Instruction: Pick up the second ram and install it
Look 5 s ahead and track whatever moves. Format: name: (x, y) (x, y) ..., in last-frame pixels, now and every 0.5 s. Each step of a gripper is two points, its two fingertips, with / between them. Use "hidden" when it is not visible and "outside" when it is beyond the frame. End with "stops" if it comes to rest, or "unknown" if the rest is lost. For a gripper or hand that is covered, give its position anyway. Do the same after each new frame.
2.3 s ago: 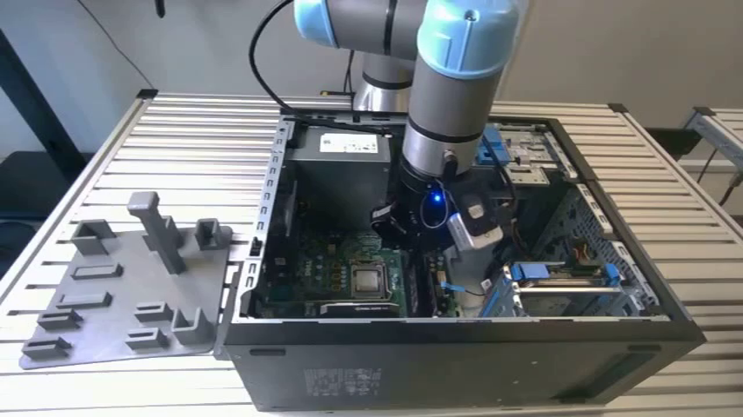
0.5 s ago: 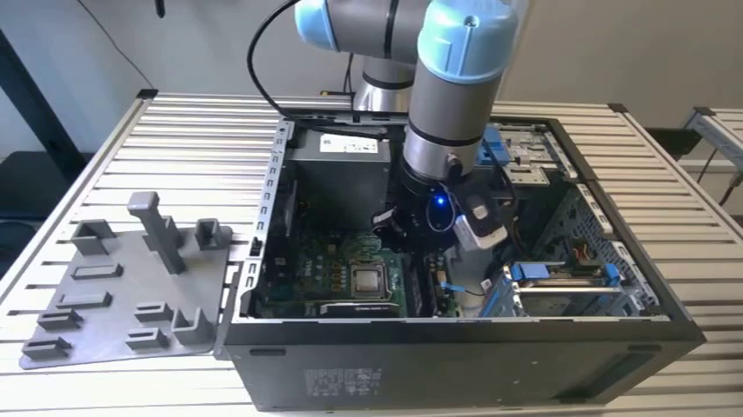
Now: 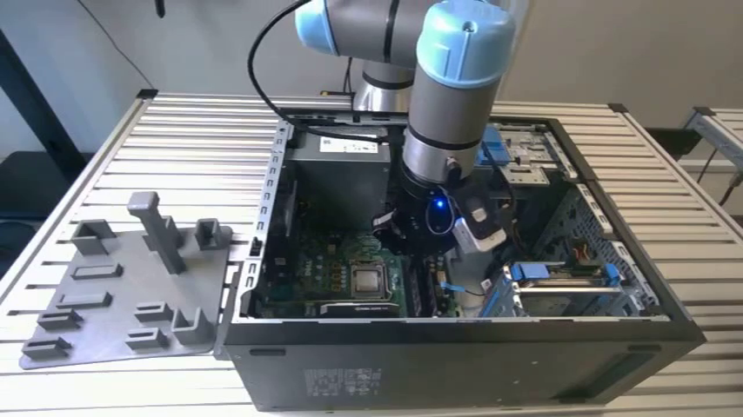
gripper: (416, 267)/(413, 267) (416, 268)/(413, 268) (418, 267)/(410, 267) (421, 258)/(412, 258) (423, 250)/(414, 251) stops

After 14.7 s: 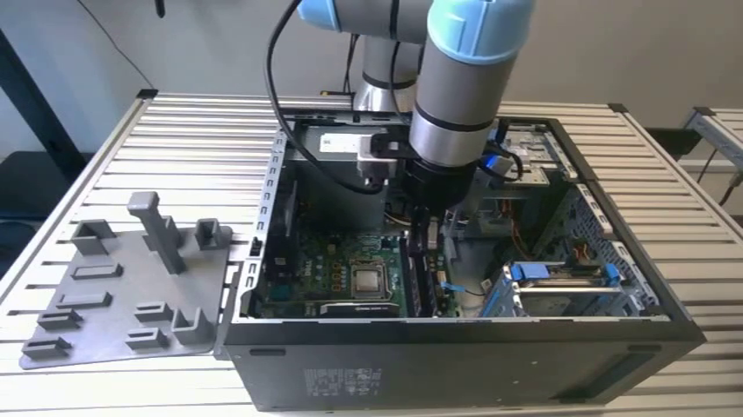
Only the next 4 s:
gripper: (417, 251)/(417, 251) (417, 257)/(417, 257) (417, 264)/(417, 265) (417, 265)/(417, 265) (416, 269)/(416, 269) (416, 269)/(416, 269) (418, 262)/(418, 262) (420, 255)/(420, 255) (420, 252)/(420, 252)

